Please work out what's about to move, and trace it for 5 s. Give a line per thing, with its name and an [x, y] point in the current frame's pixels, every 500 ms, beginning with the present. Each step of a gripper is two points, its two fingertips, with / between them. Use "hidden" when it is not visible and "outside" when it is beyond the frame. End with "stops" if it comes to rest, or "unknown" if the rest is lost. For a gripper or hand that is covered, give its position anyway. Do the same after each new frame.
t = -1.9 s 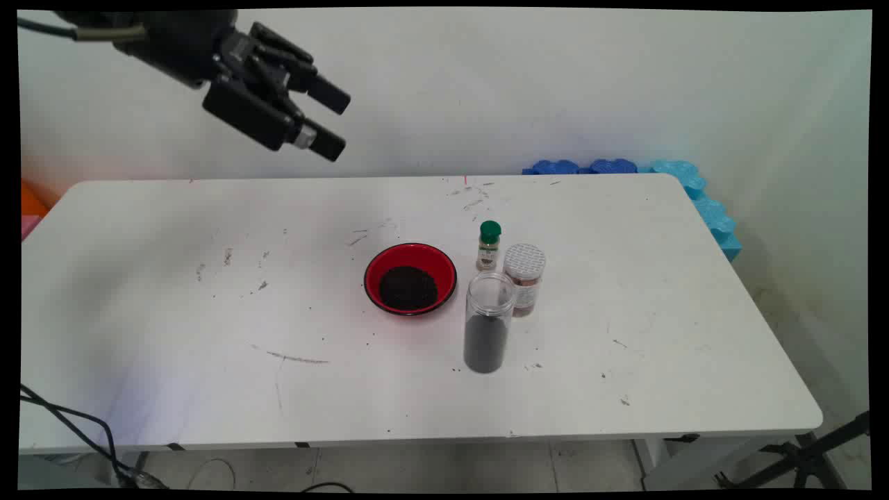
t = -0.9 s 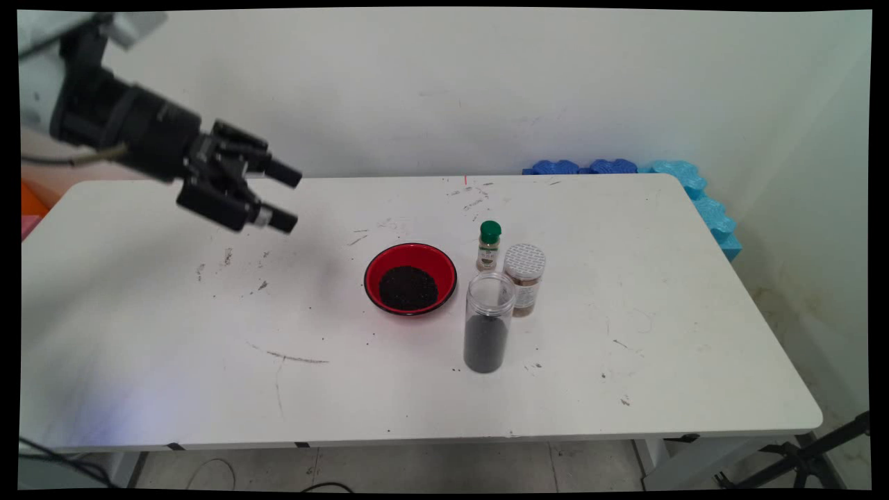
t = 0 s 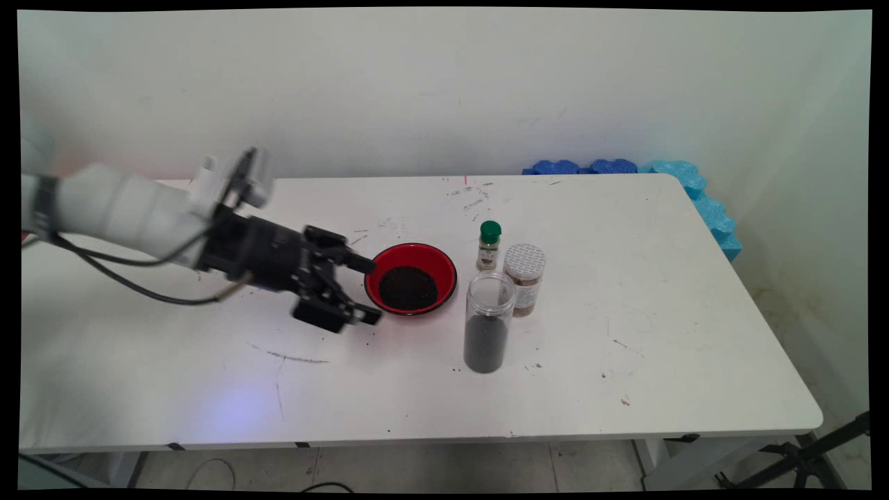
tall clear jar of black grains: [488, 322] [488, 322] [488, 322] [488, 322] [488, 322] [488, 323] [482, 322] [463, 304] [440, 280] [424, 266] [411, 255]
black two-finger gripper: [379, 318]/[374, 267] [440, 325]/[431, 274] [465, 331]/[454, 279] [478, 336]/[467, 284] [492, 340]/[481, 289] [502, 335]/[492, 296] [496, 330]/[489, 296] [476, 312]/[470, 278] [453, 286]/[447, 254] [437, 266]/[430, 239] [424, 250]/[417, 227]

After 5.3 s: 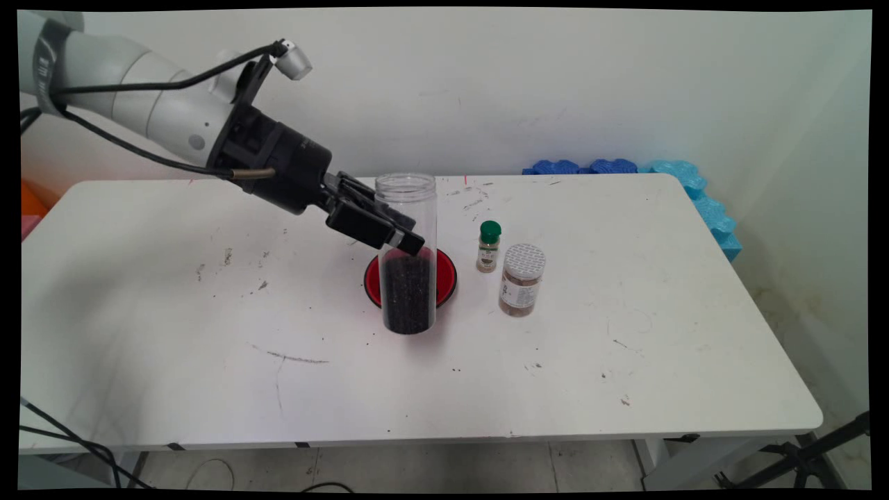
tall clear jar of black grains: [407, 253] [408, 266] [413, 270] [417, 272] [420, 276] [420, 279] [420, 278] [431, 270] [442, 263] [450, 258] [454, 254]
black two-finger gripper: [421, 246]/[414, 225] [423, 250]/[417, 239] [429, 246]/[417, 248] [432, 244]/[409, 257] [432, 243]/[400, 265] [427, 241]/[390, 270] [422, 237]/[385, 274] [430, 235]/[394, 274] [438, 231]/[403, 275] [444, 226]/[411, 272] [446, 224]/[417, 271]

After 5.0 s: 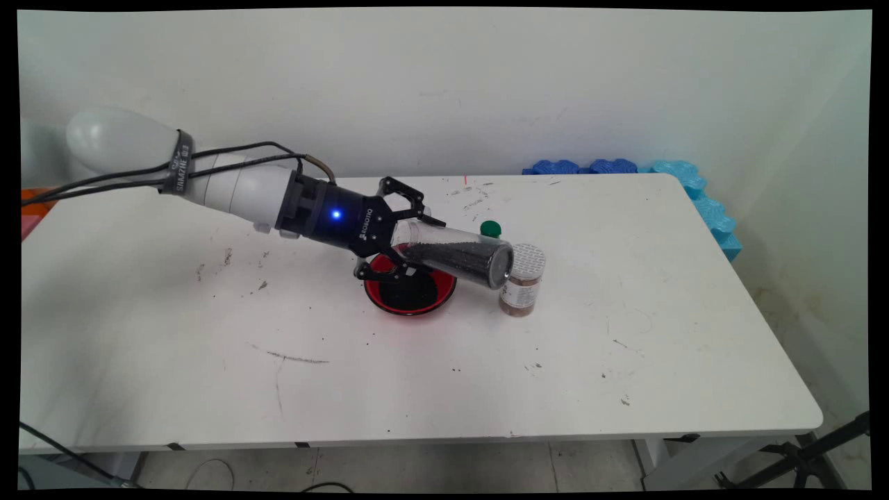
black two-finger gripper: [446, 224]/[417, 271] [445, 220]/[419, 268] [443, 217]/[421, 264] [445, 215]/[423, 262] [447, 214]/[425, 260] [449, 213]/[426, 258] [447, 214]/[420, 258] [446, 216]/[415, 257] [446, 217]/[413, 251] [448, 214]/[420, 240] [454, 212]/[433, 228]

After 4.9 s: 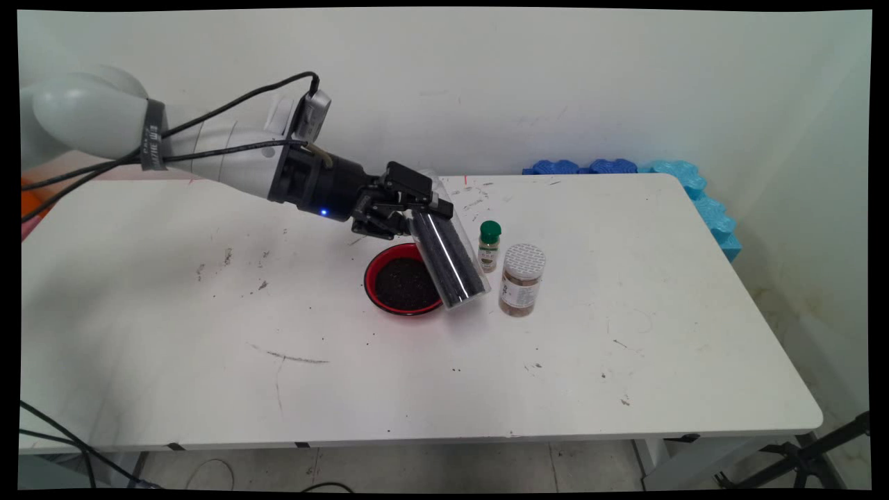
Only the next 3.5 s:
tall clear jar of black grains: [446, 239] [449, 238] [455, 236] [463, 243] [472, 260] [480, 285] [485, 310] [491, 318]
black two-finger gripper: [451, 211]/[429, 231] [461, 213]/[444, 221] [470, 222]/[457, 216] [478, 242]/[467, 220] [486, 269]/[476, 237] [492, 297]/[484, 264] [499, 319]/[490, 286] [505, 327]/[498, 292]

